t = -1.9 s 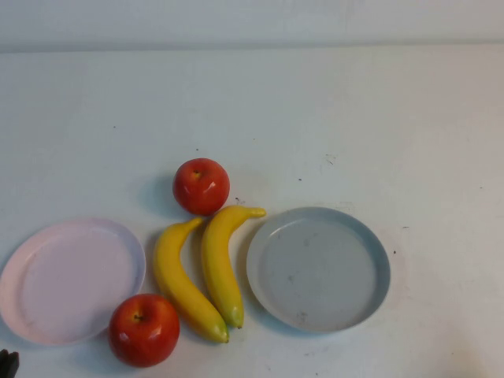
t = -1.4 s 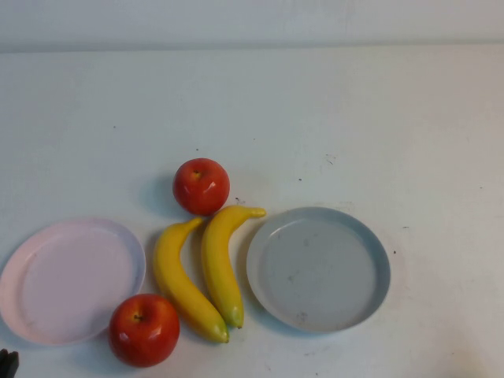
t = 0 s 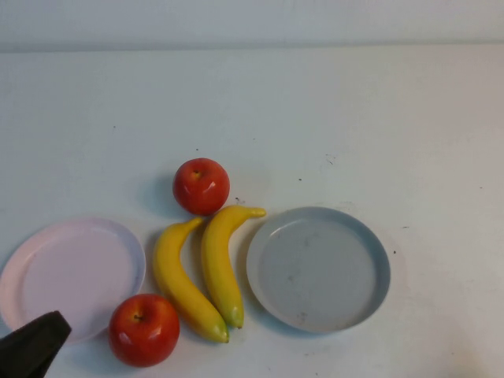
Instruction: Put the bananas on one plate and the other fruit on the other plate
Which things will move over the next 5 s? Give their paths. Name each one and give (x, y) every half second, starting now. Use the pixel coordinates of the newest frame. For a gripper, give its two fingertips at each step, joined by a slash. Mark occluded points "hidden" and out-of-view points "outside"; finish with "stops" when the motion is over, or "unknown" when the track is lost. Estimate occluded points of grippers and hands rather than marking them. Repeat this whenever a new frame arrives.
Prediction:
red apple: (144, 330) (144, 330) (144, 330) (144, 330) (144, 330) (141, 330) (136, 332) (134, 330) (129, 297) (112, 257) (99, 262)
robot's left gripper: (55, 323)/(55, 323) (49, 292)/(49, 292) (123, 279)/(123, 279) (135, 291)/(145, 299) (117, 296)/(163, 329) (122, 292)/(166, 325) (125, 297)/(168, 331) (124, 304)/(161, 333) (137, 264)/(177, 291) (66, 231)/(111, 246) (61, 245)/(107, 258)

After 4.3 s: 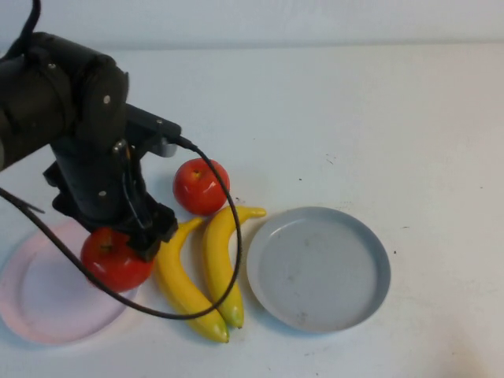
red apple: (117, 255) (105, 260) (92, 265) (85, 266) stops
red apple: (201, 187) (201, 187) (201, 187) (201, 187) (201, 187) (199, 184) (197, 185) (195, 188) (153, 209) (85, 243) (17, 277)
robot's left gripper: (105, 229)/(147, 251) (60, 247)/(104, 260) (57, 245)/(108, 259) (106, 173)/(155, 181) (174, 152)/(215, 172) (180, 158)/(218, 180) (182, 161)/(220, 183) (183, 163)/(217, 181) (166, 129)/(205, 146) (71, 143)/(123, 164) outside/(14, 255)

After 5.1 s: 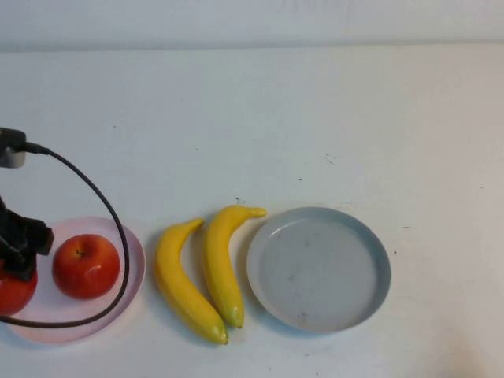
red apple: (86, 266) (89, 264) (93, 261) stops
red apple: (3, 283) (16, 292) (29, 300) (35, 303) stops
robot's left gripper: outside/(20, 269) outside/(48, 284) (4, 278)/(62, 290) (39, 242)/(85, 247) (57, 229)/(57, 229) (16, 269)/(16, 269) outside outside outside stops

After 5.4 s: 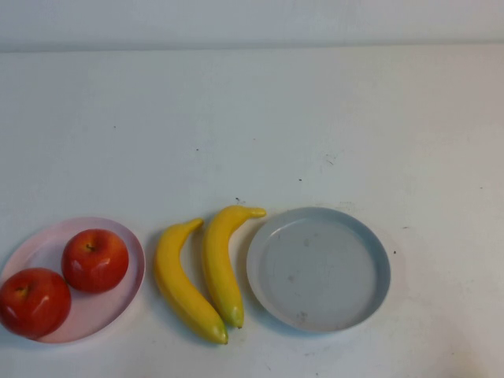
yellow banana: (220, 261) (220, 261) (220, 261) (220, 261) (220, 261) (220, 260) (220, 259) (220, 252) (266, 199) (330, 233) (332, 256)
robot's right gripper: outside outside outside (501, 299)/(501, 299) (366, 287)/(366, 287) (220, 265)/(242, 256) (202, 259)/(230, 247) (200, 259)/(222, 251) (241, 199)/(267, 192) (309, 241)/(335, 242) (314, 254)/(344, 255)

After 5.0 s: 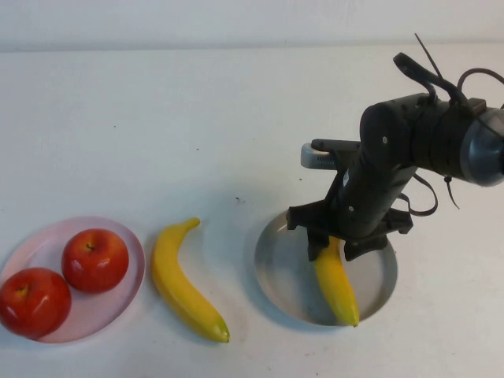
yellow banana: (179, 283) (179, 283) (179, 283) (179, 283) (197, 266) (238, 243) (286, 256) (293, 271) stops
robot's right gripper: (314, 254)/(344, 255) (275, 230)/(308, 221) (180, 307)/(206, 283) (172, 313)/(197, 289) (180, 299)/(201, 285) (237, 255)/(261, 244) (270, 267)/(294, 258) (270, 279)/(302, 268) (280, 225)/(283, 224) (372, 250)/(373, 250) (403, 255)/(403, 255)

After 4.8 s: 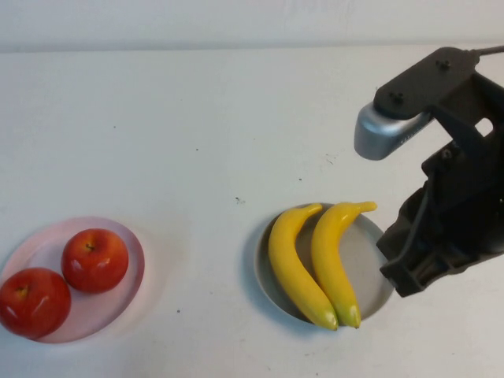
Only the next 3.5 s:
robot's right gripper: (391, 246)/(391, 246) (451, 234)/(451, 234) outside outside outside outside stops

